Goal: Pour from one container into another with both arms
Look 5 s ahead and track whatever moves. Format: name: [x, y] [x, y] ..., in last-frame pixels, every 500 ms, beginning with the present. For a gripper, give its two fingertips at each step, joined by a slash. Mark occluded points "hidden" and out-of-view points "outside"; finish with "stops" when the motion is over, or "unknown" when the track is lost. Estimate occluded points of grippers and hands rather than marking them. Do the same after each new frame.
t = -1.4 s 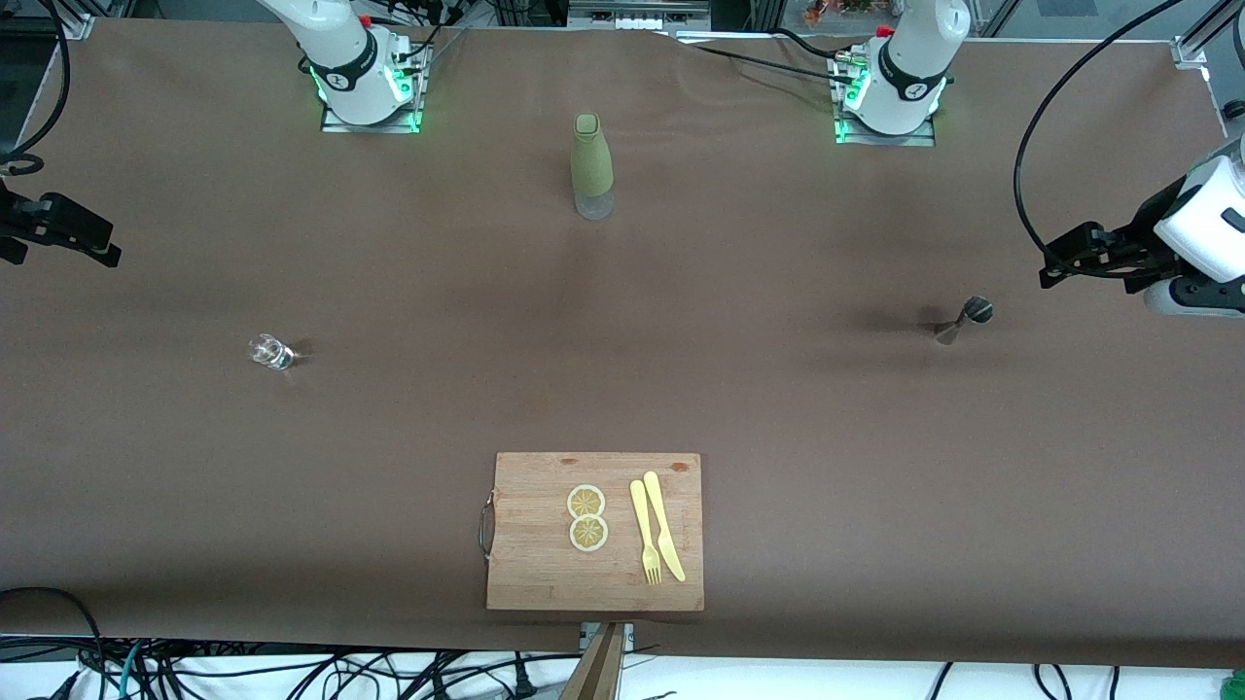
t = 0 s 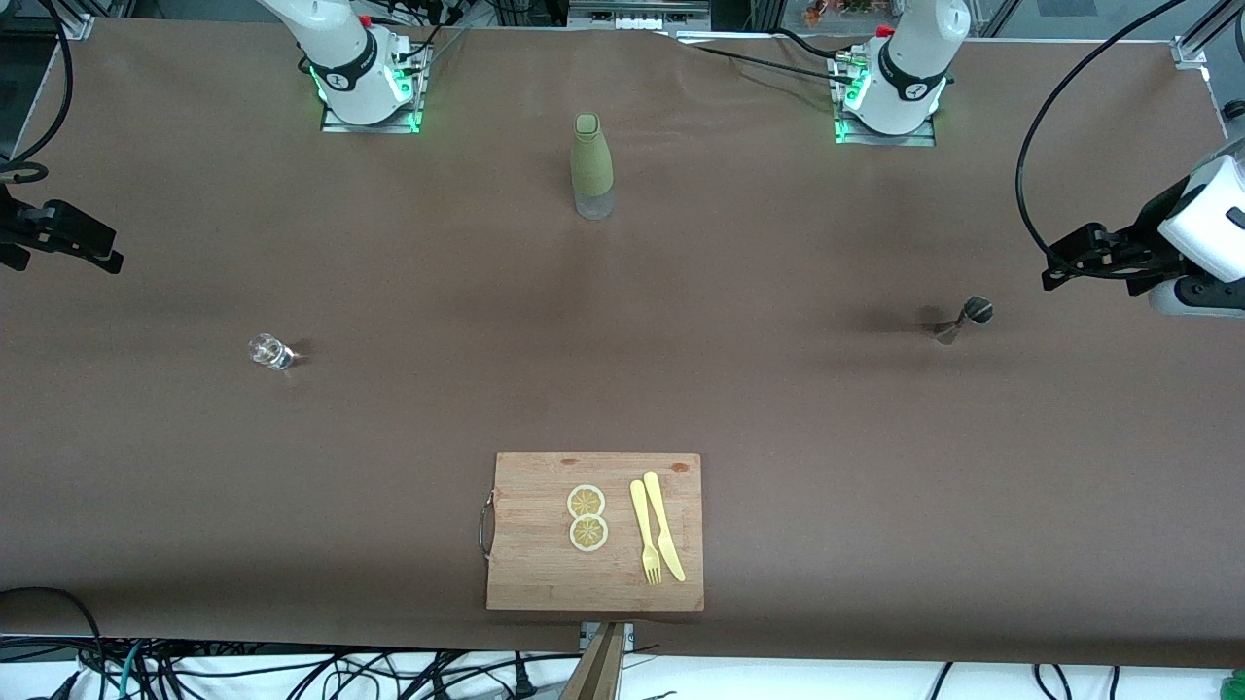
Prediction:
robot's left gripper: [1048, 281]/[1126, 285] [1049, 282]/[1127, 285] [1053, 285]/[1132, 288] [1054, 285]/[1132, 288] [1054, 285]/[1132, 288] [1055, 285]/[1133, 288] [1062, 286]/[1140, 288] [1058, 287]/[1136, 289] [1067, 296]/[1144, 300] [1095, 304]/[1157, 331] [1085, 299]/[1124, 346]
robot's right gripper: [26, 262]/[113, 265] [26, 262]/[113, 265] [26, 262]/[113, 265] [26, 263]/[113, 266] [26, 263]/[113, 266] [26, 263]/[113, 266] [27, 263]/[114, 267] [50, 274]/[133, 276] [81, 288]/[160, 290] [125, 301]/[197, 302] [146, 309]/[216, 309]

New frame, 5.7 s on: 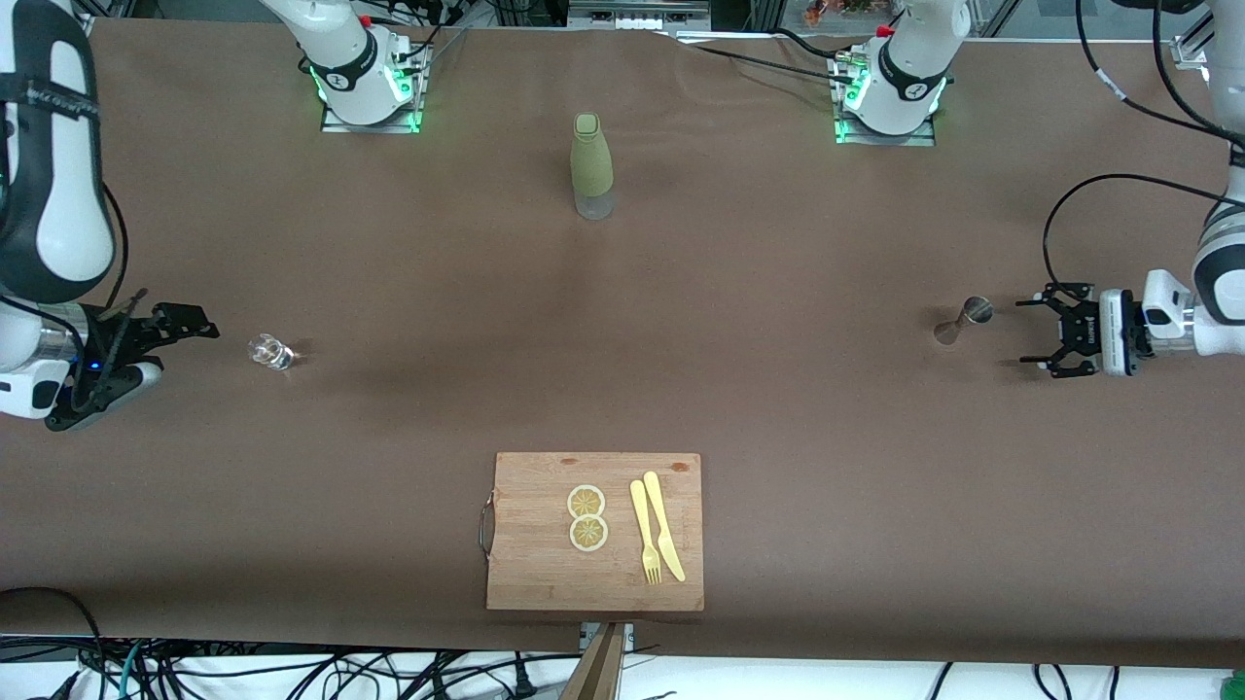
metal jigger: [963, 321] [963, 321] [963, 321] [963, 321] [963, 321] [963, 321] [963, 318] [963, 315] [958, 316] [922, 324] [838, 333]
robot's left gripper: [1018, 306]/[1022, 357] [977, 305]/[973, 354] [972, 302]/[968, 348] [963, 298]/[959, 340] [959, 302]/[955, 334] [957, 300]/[954, 332] [956, 302]/[953, 331] [953, 310]/[952, 321] [953, 313]/[952, 323] [921, 324]/[918, 334] [839, 330]/[835, 341]
robot's right gripper: [160, 364]/[211, 332] [176, 371]/[207, 325] [201, 388]/[219, 335] [232, 389]/[244, 337] [243, 376]/[252, 325] [255, 370]/[263, 320] [267, 377]/[277, 328] [271, 381]/[283, 333] [279, 388]/[292, 339] [287, 387]/[299, 340] [296, 380]/[303, 349]

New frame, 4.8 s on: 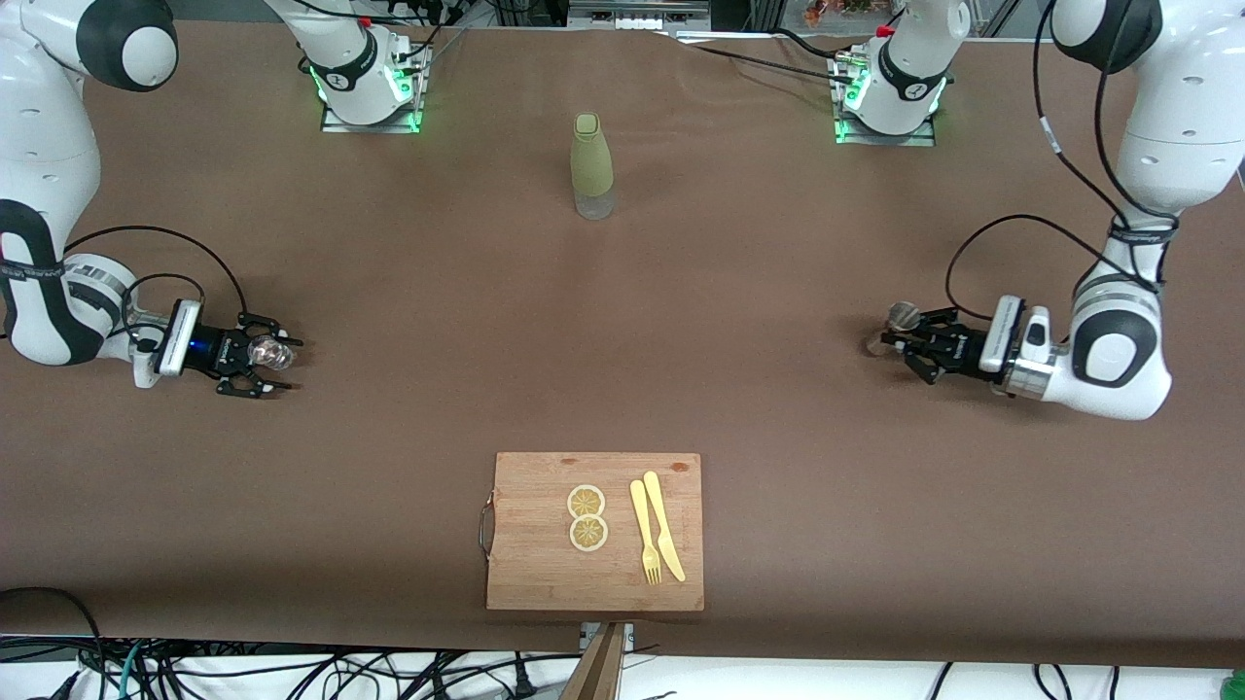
small clear glass: [276, 356] [276, 357] [279, 361] [283, 365] [291, 377] [311, 404] [336, 418] [360, 419] [384, 419] [408, 418] [422, 412]
metal jigger: [891, 329] [781, 337] [674, 335] [605, 329] [563, 329] [540, 343] [528, 346] [515, 350] [502, 355] [492, 358] [496, 364]
robot's left gripper: [882, 327]/[879, 338] [777, 332]/[773, 343] [662, 332]/[659, 345] [602, 328]/[601, 341] [563, 324]/[563, 336] [544, 339]/[545, 351] [535, 340]/[537, 352] [522, 340]/[524, 353] [507, 343]/[510, 355] [501, 351]/[505, 362] [507, 360]/[510, 371]
robot's right gripper: [291, 385]/[301, 344] [299, 379]/[305, 351] [306, 376]/[310, 355] [316, 376]/[319, 364] [323, 387]/[325, 377] [352, 413]/[354, 402] [371, 425]/[372, 414] [402, 429]/[403, 418] [434, 426]/[434, 415] [445, 418]/[445, 407] [460, 412]/[460, 401]

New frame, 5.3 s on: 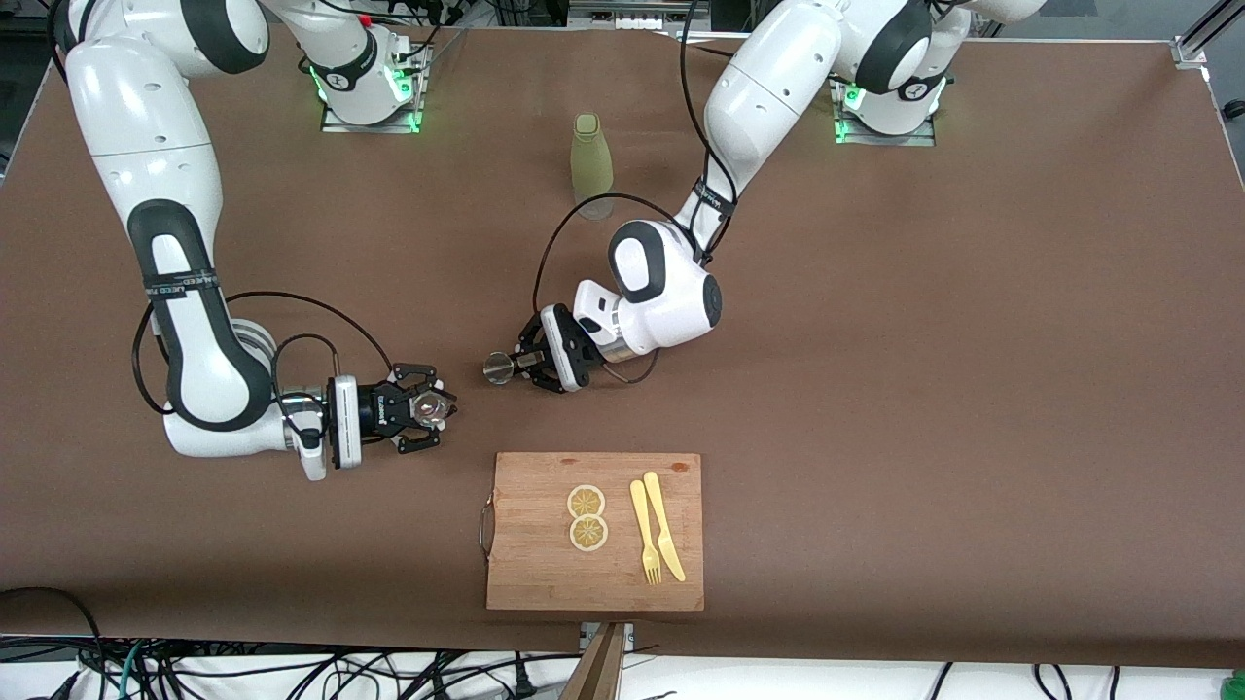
small clear glass: [430, 408] [442, 402] [450, 396] [452, 392] [457, 388] [463, 381] [470, 374] [477, 366] stops
metal jigger: [498, 367] [500, 369] [500, 370] [500, 371] [501, 371] [503, 373] [504, 375] [506, 377] [506, 377] [508, 380] [516, 392]
robot's left gripper: [507, 360]/[511, 372] [508, 361]/[512, 373] [509, 363]/[513, 374] [509, 363]/[513, 375] [510, 363]/[514, 375] [512, 367]/[516, 378] [512, 367]/[516, 378] [513, 368]/[517, 380] [514, 370]/[518, 381] [514, 373]/[518, 385] [524, 389]/[528, 401]
robot's right gripper: [465, 406]/[464, 395] [475, 399]/[474, 388] [482, 390]/[481, 379] [482, 389]/[481, 377] [484, 382]/[483, 370] [491, 374]/[490, 362] [492, 370]/[491, 358] [496, 361]/[495, 349] stops

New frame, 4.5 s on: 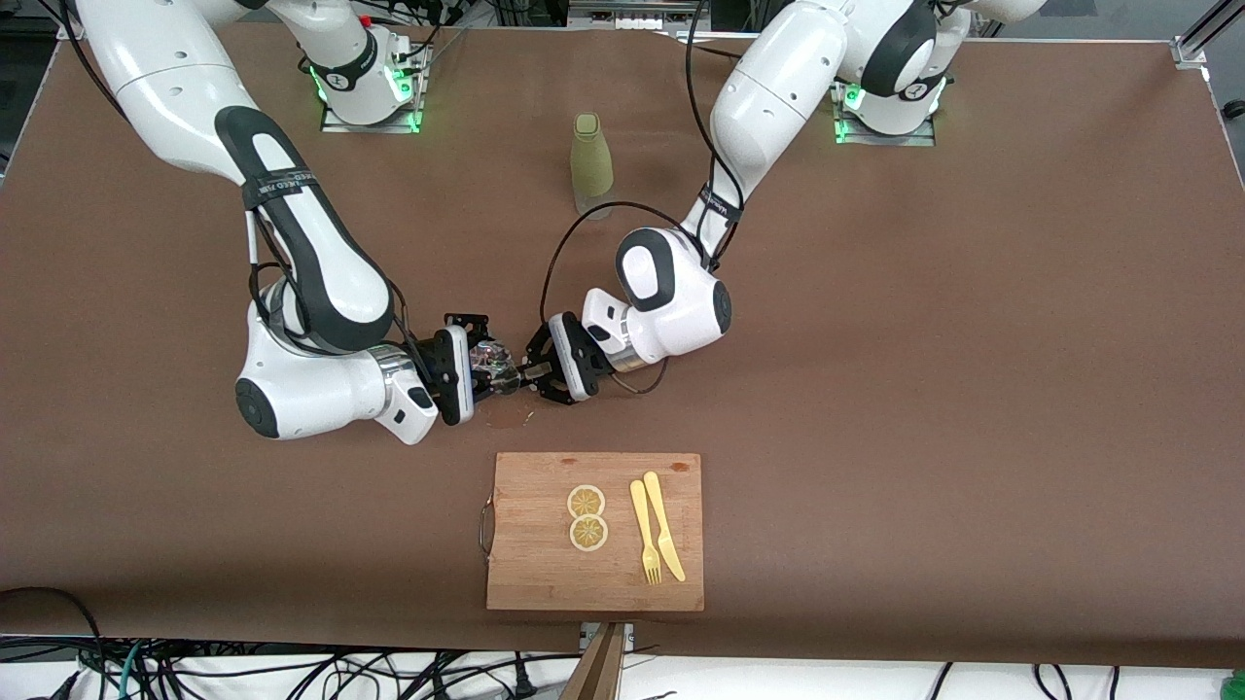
small clear glass: [488, 360] [482, 364] [471, 372] [447, 389] [423, 402] [366, 413] [313, 401] [285, 393] stops
metal jigger: [508, 379] [515, 391] [526, 401] [557, 399] [645, 383] [753, 359] [857, 343] [908, 342] [925, 348] stops
robot's left gripper: [514, 373]/[518, 384] [523, 387]/[527, 399] [530, 396]/[534, 408] [556, 396]/[557, 409] [631, 379]/[629, 392] [748, 356]/[743, 367] [850, 339]/[845, 349] [904, 339]/[899, 349] [920, 344]/[915, 354] stops
robot's right gripper: [505, 354]/[504, 342] [500, 357]/[500, 345] [487, 371]/[486, 359] [474, 389]/[474, 375] [458, 406]/[458, 392] [396, 428]/[397, 414] [348, 414]/[350, 402] [318, 406]/[321, 394] stops

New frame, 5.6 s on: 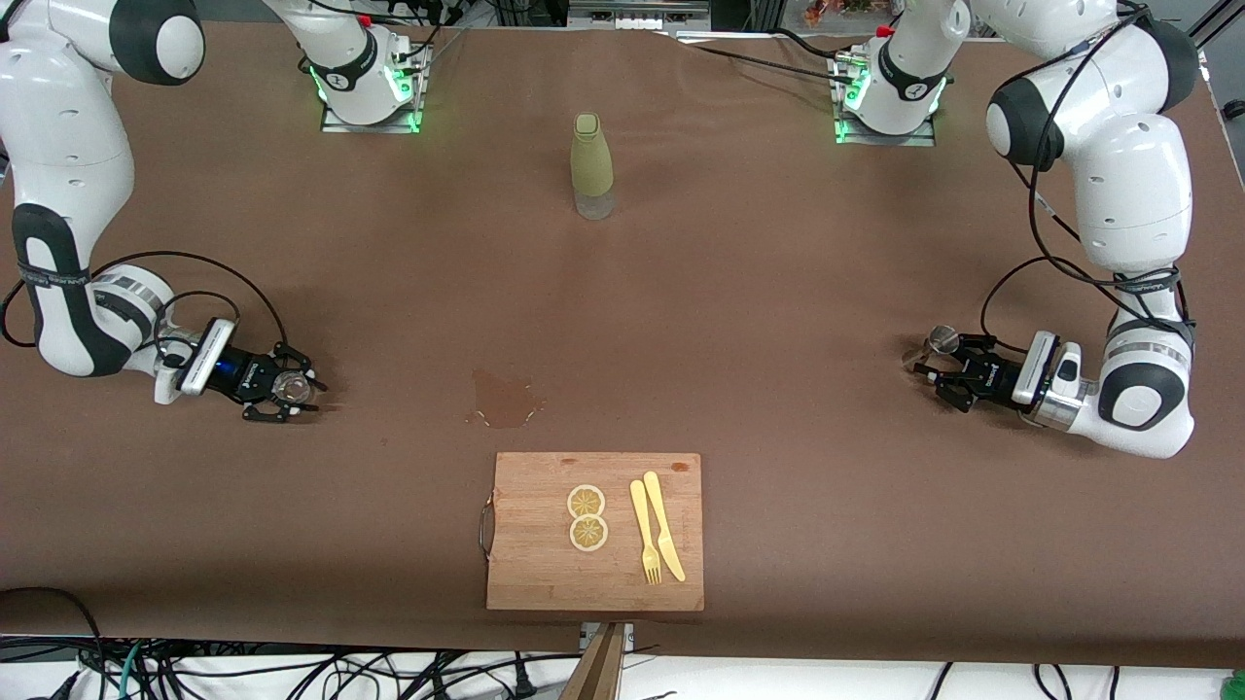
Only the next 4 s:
robot's left gripper: [924, 344]/[914, 366] [943, 349]/[928, 391] [1003, 398]/[994, 443] [1044, 400]/[1034, 446] [1101, 371]/[1097, 430] [1128, 306]/[1152, 377] [1110, 256]/[1176, 310] [1085, 223]/[1163, 254] [1082, 210]/[1163, 229]
robot's right gripper: [319, 409]/[328, 389] [311, 412]/[323, 385] [282, 420]/[305, 373] [246, 417]/[269, 370] [171, 423]/[194, 370] [97, 400]/[128, 351] [65, 330]/[122, 302] [76, 263]/[144, 261] [85, 246]/[158, 247]

